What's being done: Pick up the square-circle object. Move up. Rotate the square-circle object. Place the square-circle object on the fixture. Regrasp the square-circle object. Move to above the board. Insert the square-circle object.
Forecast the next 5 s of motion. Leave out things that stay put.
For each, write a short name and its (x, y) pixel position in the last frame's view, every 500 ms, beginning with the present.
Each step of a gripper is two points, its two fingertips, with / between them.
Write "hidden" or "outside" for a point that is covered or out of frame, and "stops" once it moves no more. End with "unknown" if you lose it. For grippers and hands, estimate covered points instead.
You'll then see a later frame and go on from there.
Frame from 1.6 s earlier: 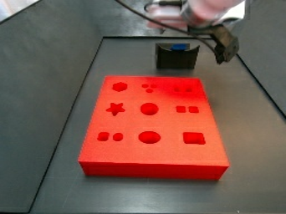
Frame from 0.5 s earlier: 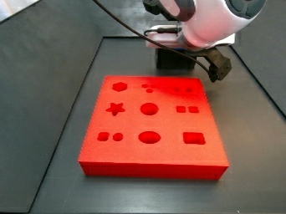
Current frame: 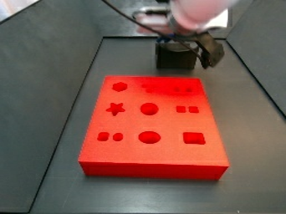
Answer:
blue two-pronged square-circle object: (167, 37) (150, 17) hidden hidden hidden (128, 1) (125, 2) stops
gripper: (173, 36)/(161, 36) (158, 14)/(145, 14) outside outside outside outside outside outside outside outside outside

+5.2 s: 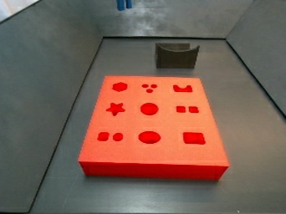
blue two-pronged square-circle object: (124, 1) (124, 1) (124, 1) (123, 8) (124, 23) (125, 38) (126, 47) stops
gripper: outside outside outside (117, 3)/(131, 3) (119, 24)/(132, 25) (120, 40)/(132, 40) (121, 47)/(133, 47) (113, 47)/(140, 47) (113, 47)/(140, 47) (113, 47)/(140, 47) (112, 34)/(140, 34)

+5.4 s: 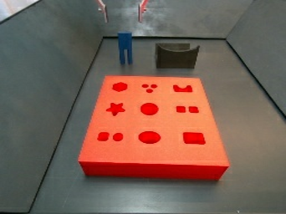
gripper: (110, 23)/(139, 22) (111, 25)/(138, 20) (113, 27)/(135, 19) (117, 28)/(131, 18) (122, 28)/(127, 17) (128, 28)/(122, 18) (133, 27)/(117, 18) (136, 26)/(114, 20) (139, 24)/(111, 21) (139, 23)/(110, 23) (138, 38)/(110, 38)

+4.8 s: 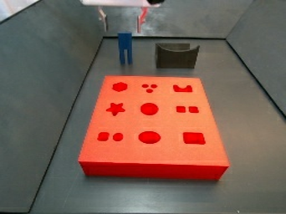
blue two-pronged square-circle object: (126, 47) (124, 47) (124, 40) (124, 26) (123, 12) (122, 0) hidden hidden (127, 1) (127, 25) (132, 73)
gripper: (138, 31)/(110, 31) (138, 48)/(111, 47) (132, 42)/(119, 42) (132, 24)/(118, 24) outside outside outside outside outside (143, 16)/(114, 15) (152, 77)/(125, 78)

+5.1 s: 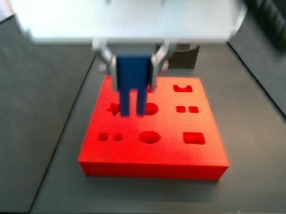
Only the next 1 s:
blue two-pronged square-circle object: (133, 82) (117, 99) (110, 103)
gripper: (149, 89)/(122, 90) (132, 108)/(105, 109) (126, 111)/(99, 112)

